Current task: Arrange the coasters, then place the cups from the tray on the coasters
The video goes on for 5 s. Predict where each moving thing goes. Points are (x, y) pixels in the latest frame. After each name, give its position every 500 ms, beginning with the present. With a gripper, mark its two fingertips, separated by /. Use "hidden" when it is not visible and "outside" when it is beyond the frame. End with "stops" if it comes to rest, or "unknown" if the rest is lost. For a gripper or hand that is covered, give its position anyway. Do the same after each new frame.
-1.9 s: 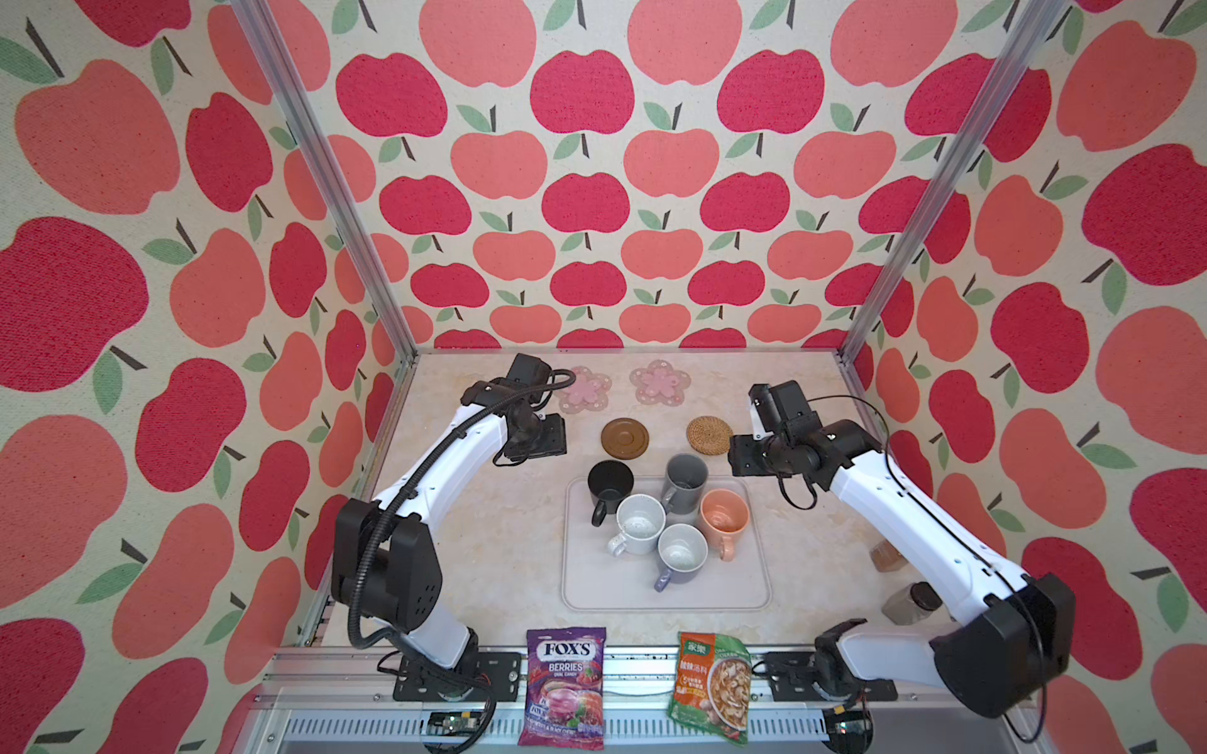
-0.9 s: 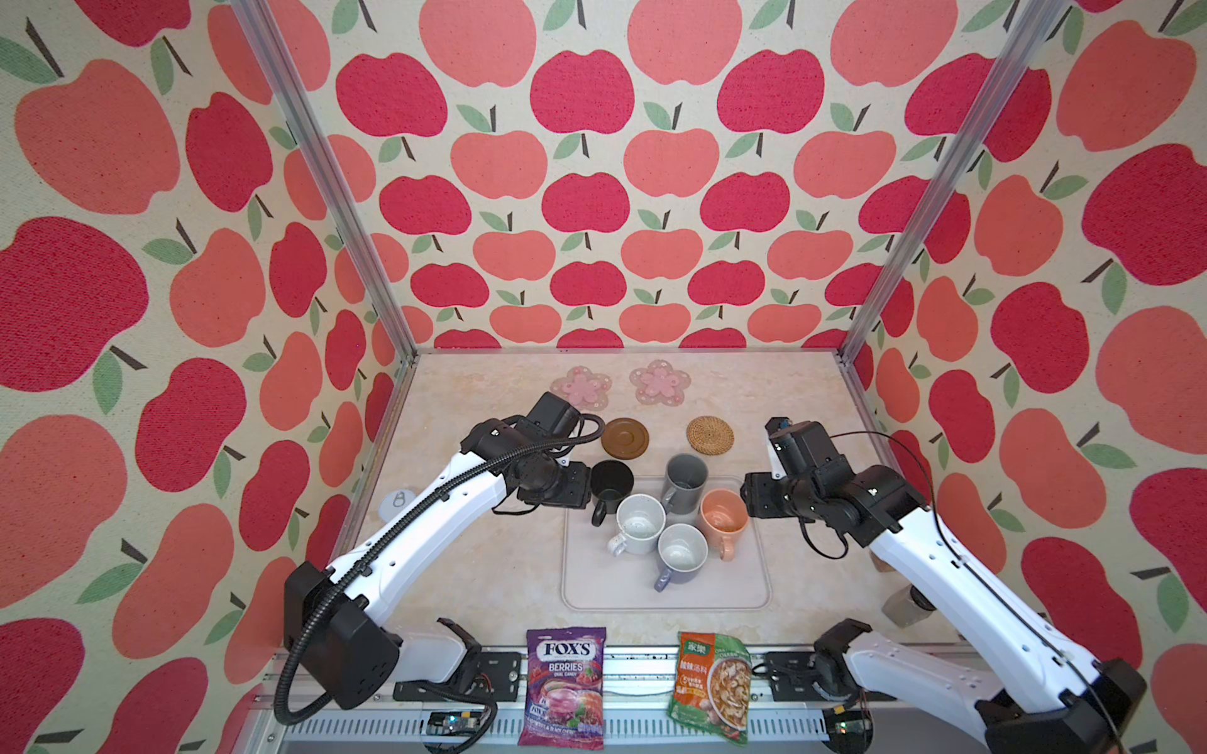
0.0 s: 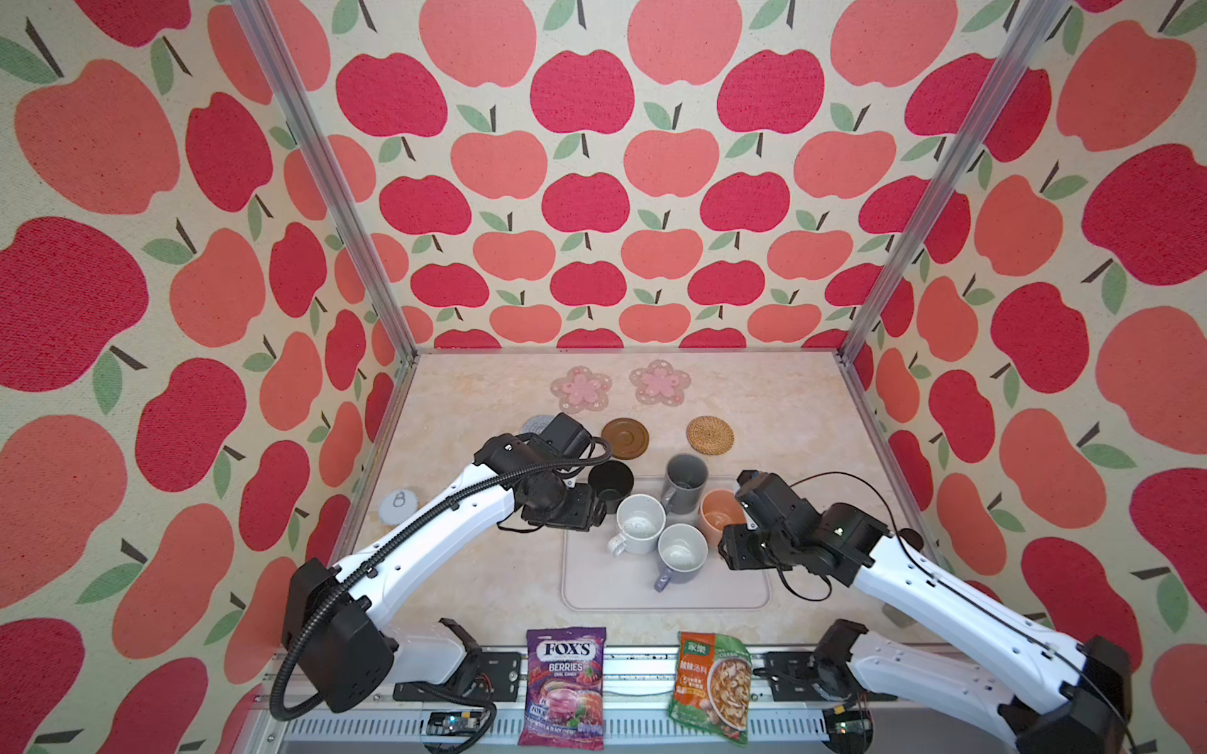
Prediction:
orange mug: (724, 518) (723, 518) (722, 518) (722, 518) (730, 521) (758, 521) (759, 500) (741, 449) (719, 398) (696, 367) (686, 356)
left gripper: (588, 501)/(602, 515) (588, 496)/(602, 509) (588, 490)/(601, 504) (586, 487)/(600, 501) (589, 478)/(602, 492) (593, 465)/(606, 478) (590, 456)/(603, 470) (579, 438)/(593, 450) (572, 420)/(587, 433) (552, 402)/(567, 416) (541, 398)/(556, 411)
right gripper: (722, 547)/(741, 541) (720, 547)/(740, 542) (720, 547)/(737, 544) (723, 547)/(733, 545) (733, 549)/(741, 547) (761, 552)/(769, 550) (763, 532)/(770, 530) (745, 477)/(752, 475) (723, 420)/(731, 418) (699, 386)/(706, 385) (688, 375)/(696, 373)

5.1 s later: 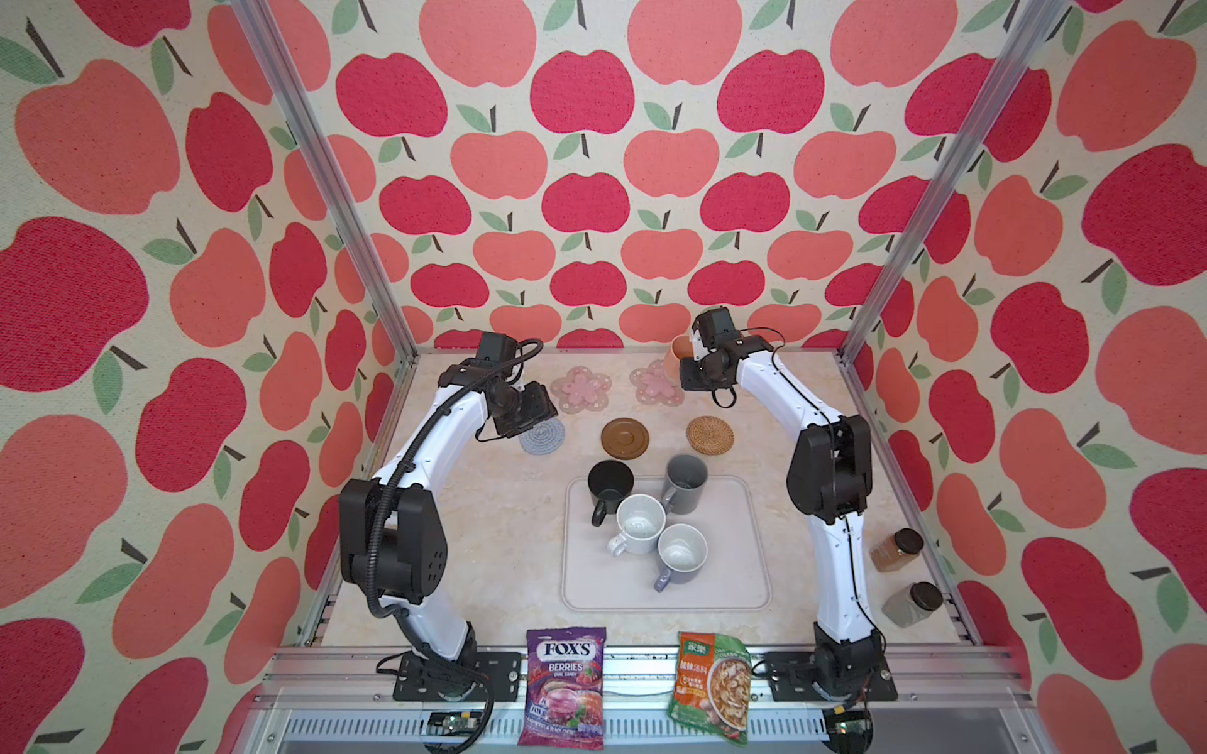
orange mug: (685, 354) (669, 354) (665, 361) (664, 366) stops
left gripper: (539, 398)/(554, 411) (537, 398)/(553, 413) (537, 400)/(553, 415) (537, 400)/(553, 415) (539, 400)/(554, 415) (539, 400)/(554, 415) (541, 400)/(556, 415) (543, 398)/(558, 413) (547, 398)/(562, 413) (562, 441)/(577, 454) (584, 493)/(601, 505)
right gripper: (686, 373)/(694, 371) (670, 371)/(678, 369) (666, 378)/(673, 376) (666, 383)/(673, 381) (666, 383)/(673, 381) (664, 385)/(673, 383) (661, 385)/(676, 381) (671, 377)/(688, 373) (698, 394)/(715, 388) (724, 434)/(741, 426) (729, 457)/(746, 450)

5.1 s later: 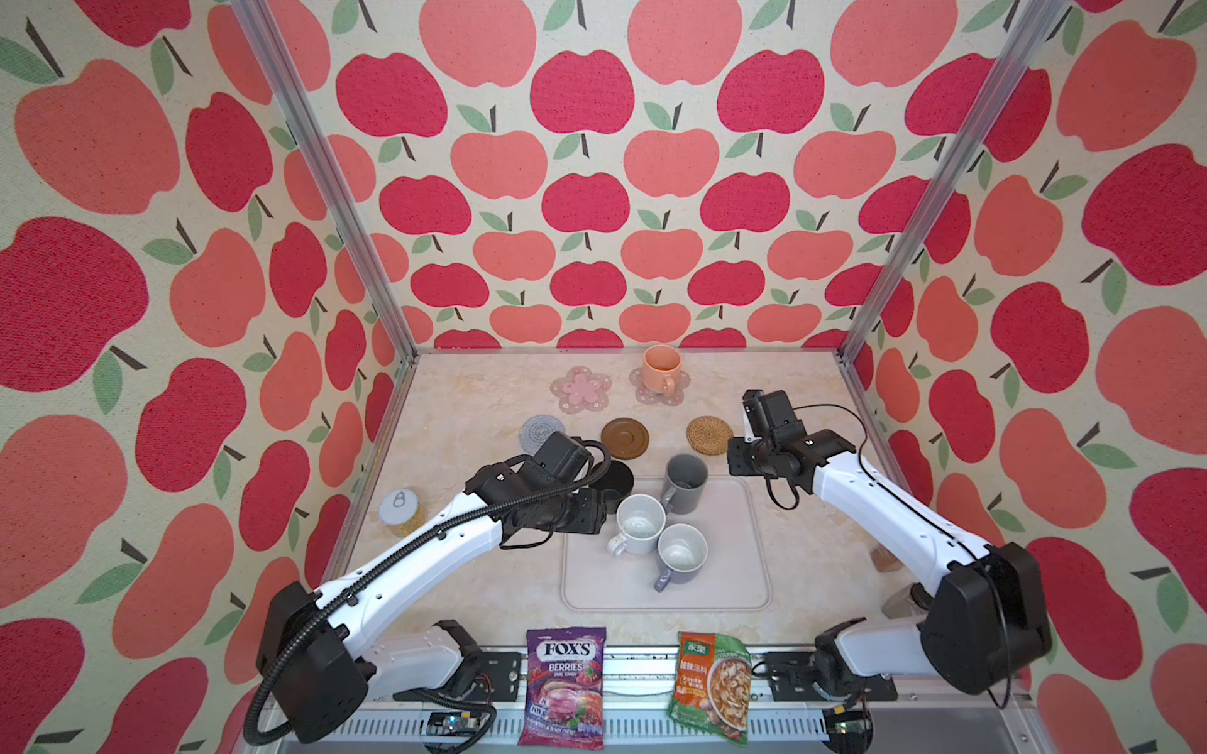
left gripper: (588, 503)/(605, 515) (609, 528)/(627, 540) (613, 535)/(632, 547) (614, 536)/(633, 548) (615, 537)/(634, 549) (617, 537)/(634, 549) (617, 538)/(634, 549) (618, 540)/(635, 551) (615, 544)/(630, 553) (611, 550)/(623, 558) (607, 558)/(617, 564)

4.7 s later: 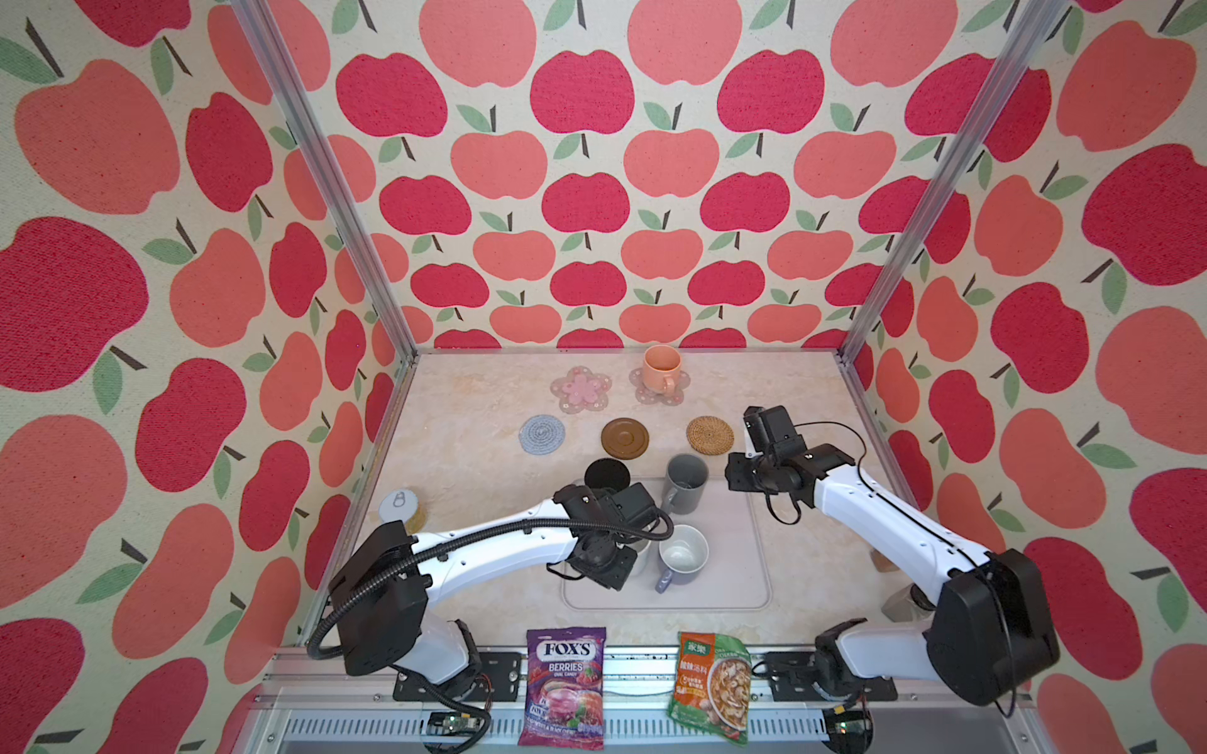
white mug: (634, 532) (630, 539) (630, 539) (630, 539) (630, 539) (624, 531) (614, 509) (597, 460) (581, 405) (575, 368) (577, 357)
left gripper: (609, 552)/(621, 560) (605, 562)/(615, 567) (607, 562)/(615, 567) (607, 562)/(615, 567) (607, 562)/(615, 567) (603, 555)/(610, 560) (594, 532)/(602, 538) (582, 480)/(590, 485) (571, 422)/(579, 426) (568, 383)/(576, 386) (571, 372)/(579, 374)
right gripper: (728, 477)/(745, 469) (728, 479)/(745, 471) (728, 481)/(745, 473) (728, 481)/(745, 473) (728, 481)/(745, 473) (727, 477)/(744, 470) (725, 470)/(742, 462) (723, 455)/(740, 447) (725, 439)/(742, 431) (722, 425)/(739, 418) (713, 417)/(730, 409)

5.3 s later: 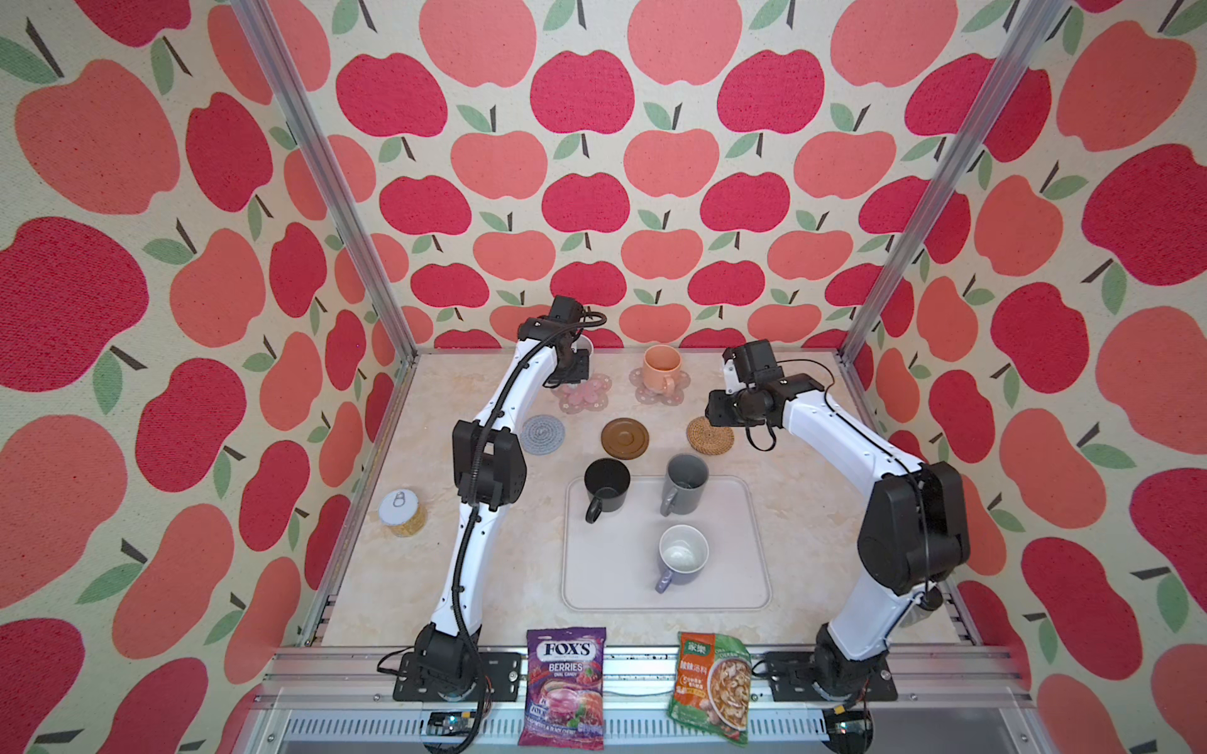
left gripper: (571, 373)/(579, 375) (576, 381)/(583, 383) (577, 386)/(585, 387) (577, 388)/(585, 390) (576, 390)/(586, 392) (573, 388)/(588, 390) (572, 384)/(590, 388) (566, 393)/(585, 398) (554, 417)/(573, 423) (551, 443)/(570, 451) (553, 458)/(571, 467)
right gripper: (707, 415)/(724, 407) (705, 415)/(722, 407) (704, 415)/(721, 407) (703, 415)/(720, 407) (702, 415)/(719, 407) (702, 415)/(719, 407) (705, 414)/(722, 406) (709, 425)/(726, 418) (712, 450)/(729, 442) (724, 482)/(741, 473) (735, 497)/(752, 487)

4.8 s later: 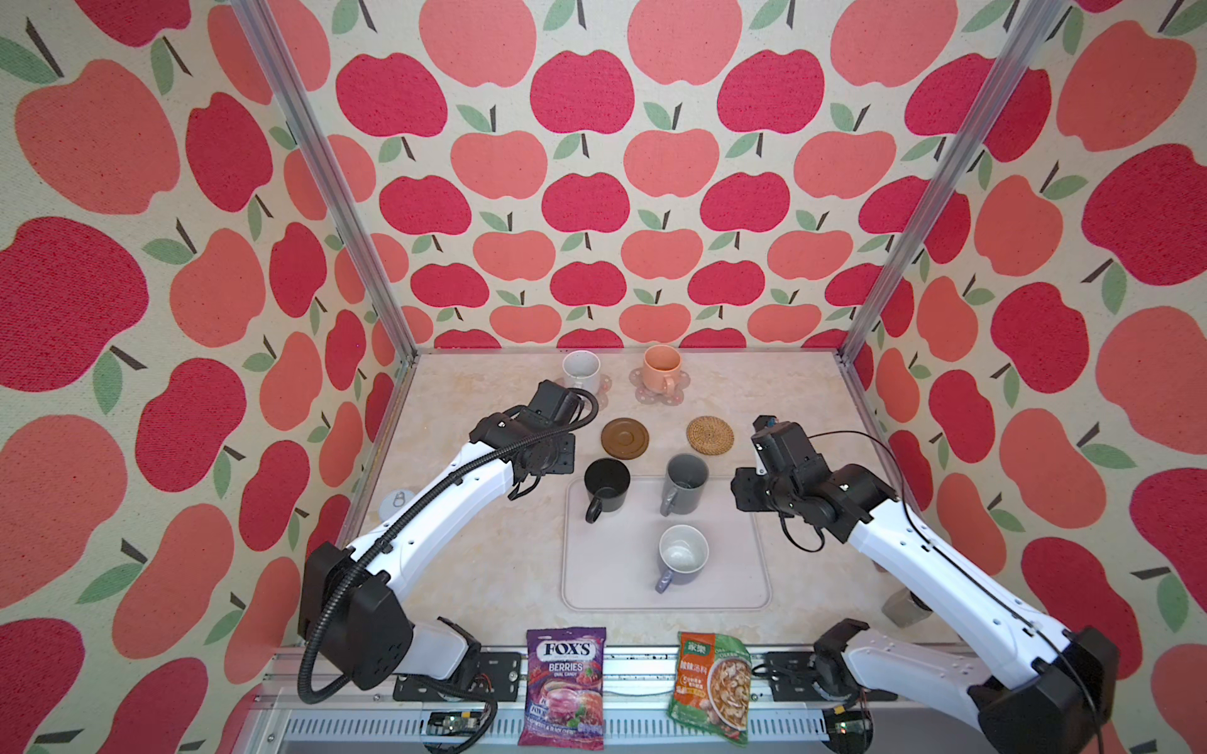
left gripper: (553, 451)/(571, 460) (553, 469)/(571, 479) (553, 477)/(571, 486) (549, 483)/(568, 492) (541, 486)/(560, 496) stops
right gripper: (734, 494)/(751, 484) (737, 501)/(754, 492) (706, 503)/(722, 492) (670, 507)/(686, 498) (658, 503)/(677, 501) (660, 503)/(677, 503) (661, 504)/(674, 506) (667, 506)/(675, 508) (682, 510)/(689, 510) (700, 515)/(707, 512) (717, 518)/(724, 513)

